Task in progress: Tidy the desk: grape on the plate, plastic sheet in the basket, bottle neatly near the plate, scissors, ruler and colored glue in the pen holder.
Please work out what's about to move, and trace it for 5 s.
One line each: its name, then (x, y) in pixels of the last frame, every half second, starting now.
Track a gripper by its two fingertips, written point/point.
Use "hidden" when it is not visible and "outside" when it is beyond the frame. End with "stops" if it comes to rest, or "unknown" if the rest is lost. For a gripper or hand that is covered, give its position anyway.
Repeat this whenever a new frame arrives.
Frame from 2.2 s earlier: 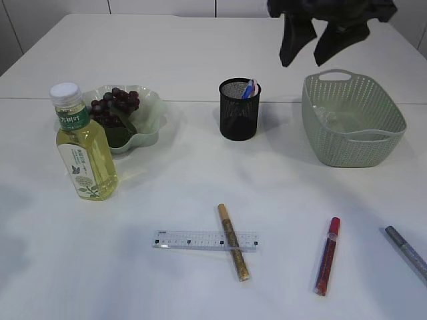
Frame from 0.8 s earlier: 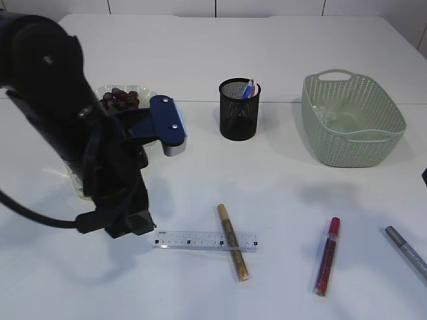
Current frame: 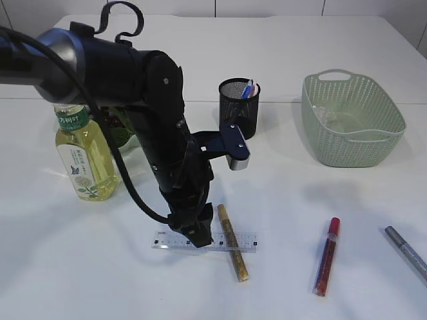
clear plastic ruler: (206, 241) (206, 241) (206, 241) (206, 241) (206, 241) (206, 241) (210, 232) (213, 225) (214, 212) (216, 191) (217, 172)
robot's left gripper: (200, 215)/(205, 243) (214, 225)/(218, 255) (215, 226)/(219, 256) (218, 225)/(222, 254) (217, 231)/(221, 258) (218, 237)/(220, 253) (217, 238)/(219, 253) (224, 219)/(231, 231) (226, 199)/(241, 205) (222, 180)/(237, 185) (219, 161)/(235, 166)

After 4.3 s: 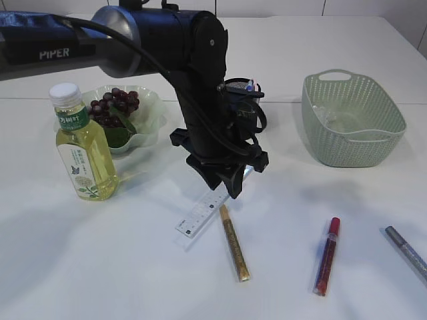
clear plastic ruler: (216, 200) (217, 181) (218, 161) (230, 111) (234, 54) (234, 42) (233, 44) (235, 46) (232, 46) (231, 54) (232, 60)
robot's left gripper: (221, 189)/(236, 194) (220, 172)/(235, 177) (218, 153)/(233, 158) (240, 90)/(255, 95) (229, 43)/(244, 46) (232, 30)/(247, 32) (232, 34)/(245, 36) (233, 35)/(247, 37) (233, 35)/(246, 37) (229, 43)/(242, 46) (231, 43)/(244, 47)

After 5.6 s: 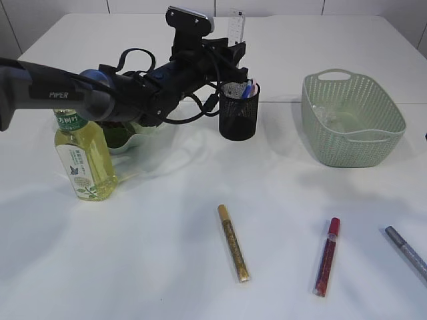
clear plastic ruler: (233, 60) (233, 60) (236, 70) (241, 98) stops
robot's left gripper: (232, 45)/(244, 49) (232, 45)/(245, 49) (233, 46)/(247, 51) (233, 47)/(248, 52) (231, 50)/(246, 56) (208, 43)/(224, 46) (162, 32)/(182, 33) (96, 36)/(120, 37) (102, 40)/(126, 40) outside outside
robot's right gripper: outside outside outside outside outside outside outside outside (410, 220)/outside (410, 232)/outside (392, 248)/(421, 233)

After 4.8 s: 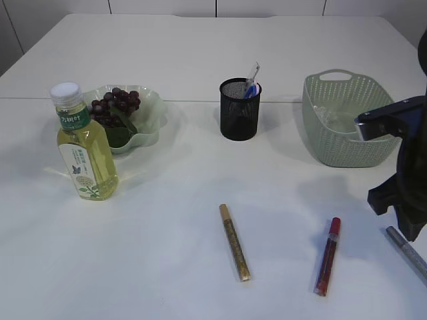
robot's left gripper: outside outside outside/(51, 2) outside outside outside outside outside stops
robot's right gripper: (412, 233)/outside (386, 251)/(412, 235) (413, 246)/outside (416, 260)/outside (409, 249)/outside (401, 253)/(425, 250) (414, 257)/outside (403, 259)/(426, 253) (407, 265)/outside stops

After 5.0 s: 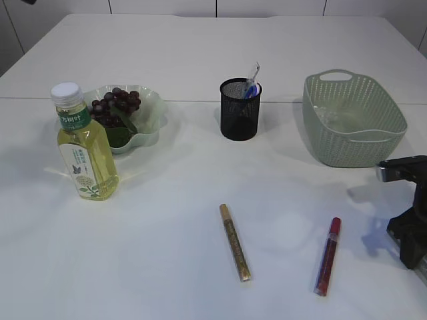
silver glitter glue pen: (410, 256) (414, 260) (419, 266) (418, 265) hidden (394, 187) (341, 128) (288, 69) (245, 36) (241, 34) (240, 49)
robot's right gripper: (409, 265)/outside (415, 267)/outside (422, 275)/(426, 274) (421, 266)/(425, 266) outside (387, 173)/(391, 173) (347, 90)/(351, 90) (273, 52)/(276, 51) (240, 35)/(243, 34) (235, 39)/(239, 38) (235, 49)/(239, 49)

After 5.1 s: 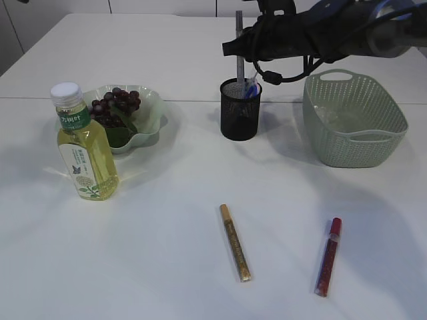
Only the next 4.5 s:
silver glitter glue pen: (240, 51) (239, 53) (237, 68) (233, 100) stops
robot's right gripper: (235, 49)/(239, 48) (234, 50)/(238, 49) (229, 55)/(240, 53) (213, 67)/(225, 64) (211, 52)/(224, 51) (272, 118)/(288, 116) (276, 117)/(298, 117) (301, 124)/(326, 124) (350, 215)/(381, 217) (338, 207)/(369, 213)

